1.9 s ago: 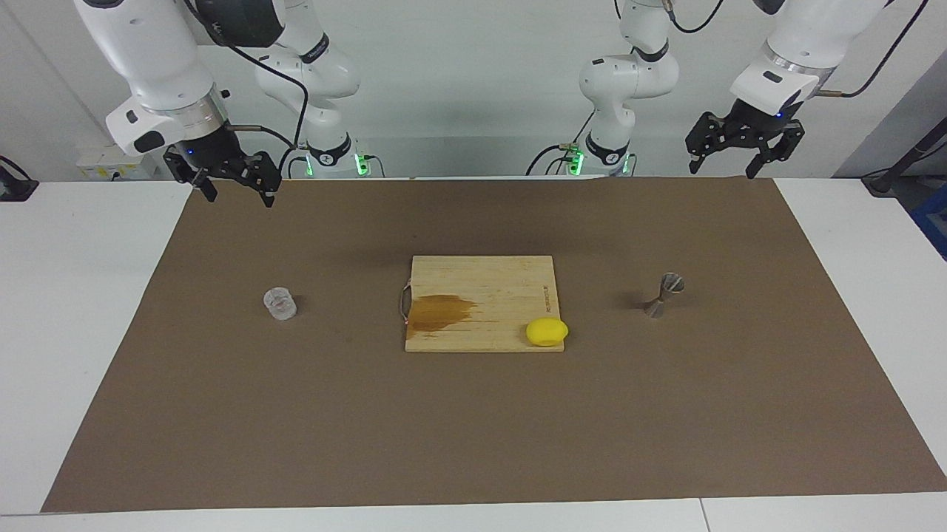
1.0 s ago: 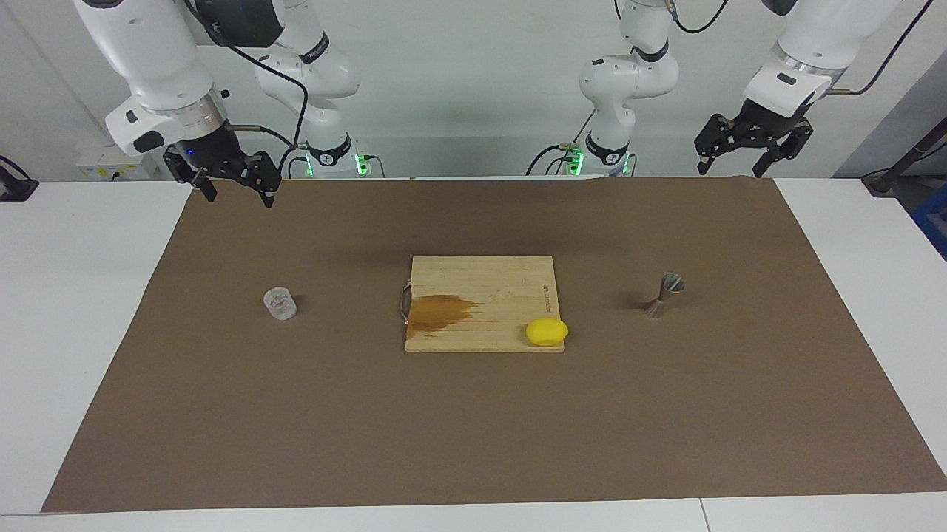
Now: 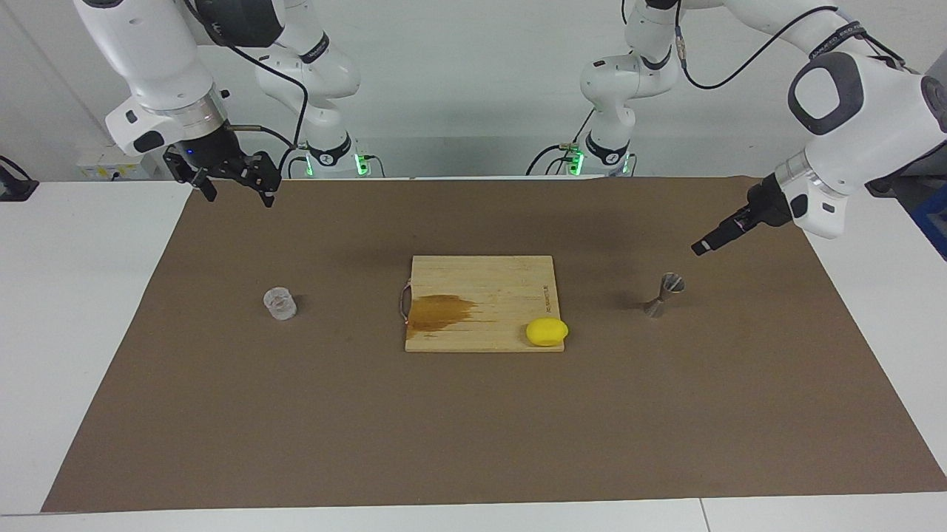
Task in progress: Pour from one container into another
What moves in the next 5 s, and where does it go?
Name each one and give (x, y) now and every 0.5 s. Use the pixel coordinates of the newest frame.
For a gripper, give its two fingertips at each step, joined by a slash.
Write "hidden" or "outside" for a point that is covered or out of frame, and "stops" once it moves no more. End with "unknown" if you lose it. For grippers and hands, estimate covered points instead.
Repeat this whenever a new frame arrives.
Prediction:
robot's left gripper: (699, 251)/(722, 233) (713, 281)/(699, 252) (705, 292)/(678, 259) (699, 300)/(671, 266) (686, 298)/(661, 266) (678, 297)/(656, 268) (678, 298)/(657, 271) (686, 300)/(664, 274) (683, 302)/(661, 276) (678, 301)/(662, 282) (677, 297)/(662, 278)

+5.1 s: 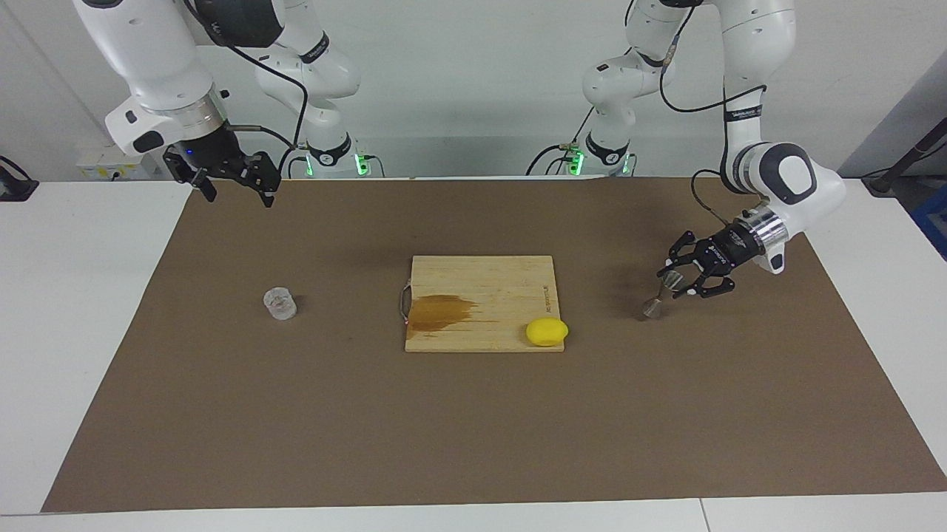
metal jigger: (661, 294) (566, 284) (507, 294) (449, 304) stops
robot's left gripper: (671, 295)/(656, 275) (569, 289)/(557, 267) (460, 299)/(449, 278) (434, 314)/(424, 294) (434, 315)/(424, 295) (459, 322)/(440, 287) (496, 278)/(483, 242) (618, 296)/(602, 266) (740, 306)/(726, 286) (705, 262)/(744, 256) (709, 206)/(758, 207)
robot's right gripper: (215, 197)/(268, 202) (212, 197)/(263, 205) (209, 203)/(253, 221) (222, 221)/(240, 250) (232, 247)/(232, 283) (229, 285)/(220, 324) (253, 294)/(249, 331) (270, 286)/(266, 322) (278, 292)/(273, 327) (288, 292)/(281, 323) (289, 297)/(286, 316)

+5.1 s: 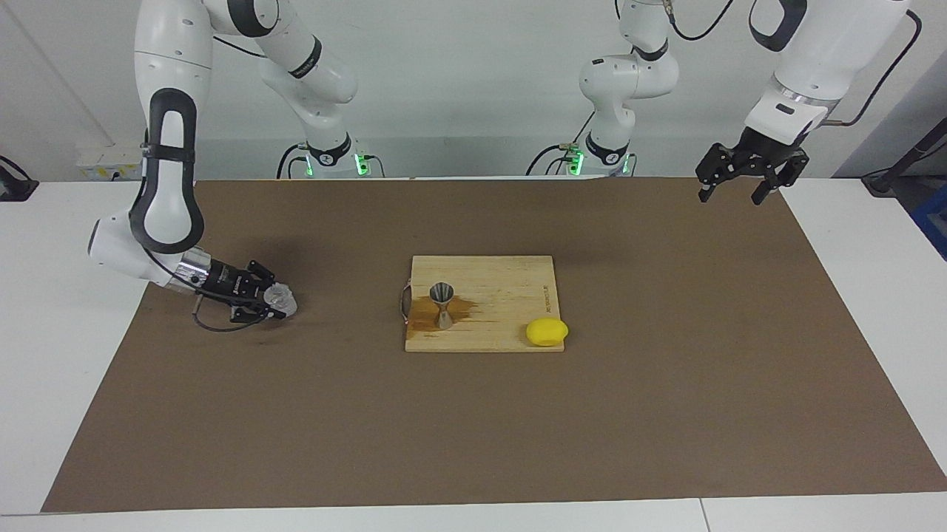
small clear glass: (281, 300) (316, 294) (354, 295) (386, 291) (405, 292) (414, 293) stops
robot's right gripper: (289, 297)/(285, 316) (325, 292)/(321, 312) (358, 292)/(354, 313) (385, 288)/(383, 310) (402, 290)/(400, 311) (417, 294)/(415, 313) stops

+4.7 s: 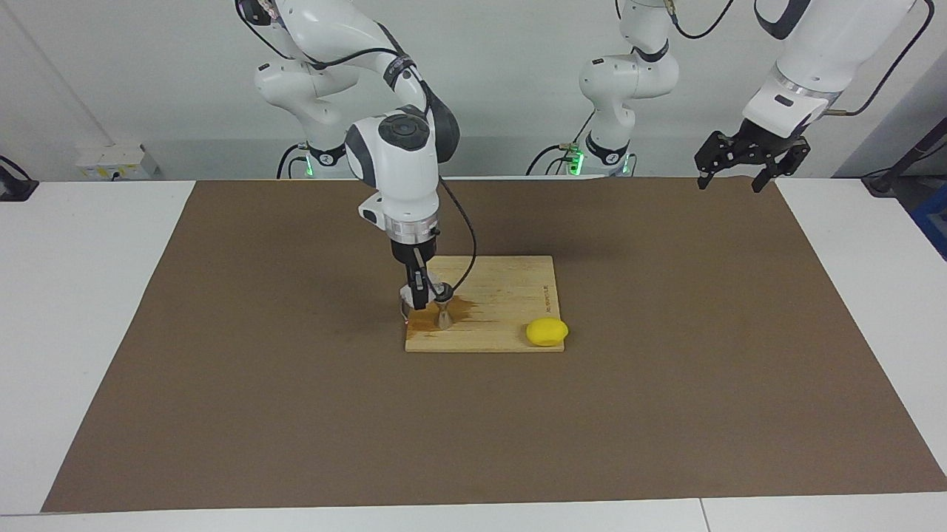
small clear glass: (420, 294) (421, 289) (413, 289) (368, 300) (320, 308) (296, 310) stops
robot's right gripper: (417, 289)/(420, 307) (418, 286)/(420, 305) (415, 287)/(414, 307) (375, 300)/(371, 321) (313, 305)/(308, 325) (294, 310)/(290, 329) (299, 307)/(295, 326) (295, 302)/(289, 329) (265, 293)/(252, 326) (263, 274)/(269, 300) (272, 280)/(307, 290)

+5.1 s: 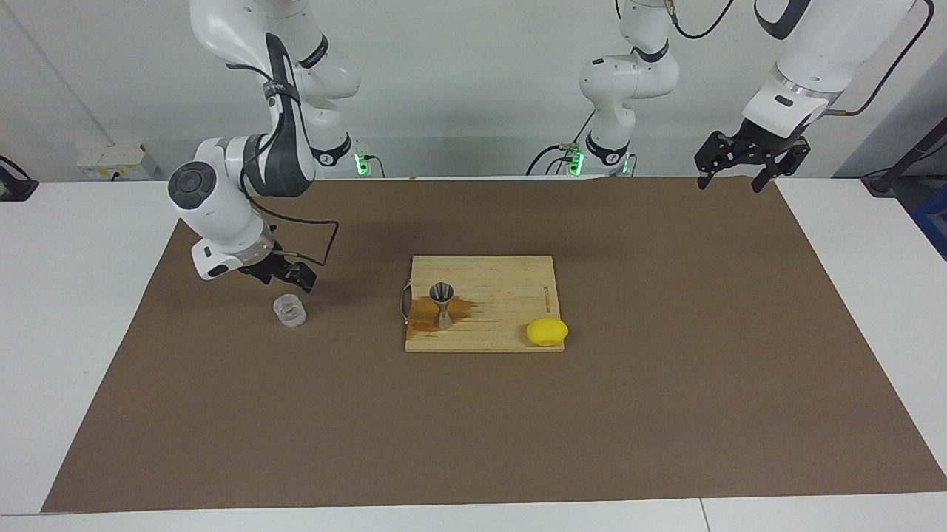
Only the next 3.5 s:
robot's right gripper: (270, 281)/(308, 289) (274, 260)/(319, 264) (250, 217)/(302, 220) (235, 201)/(290, 203) (227, 202)/(282, 204) (230, 198)/(283, 201) (232, 196)/(285, 201) (238, 197)/(290, 200)

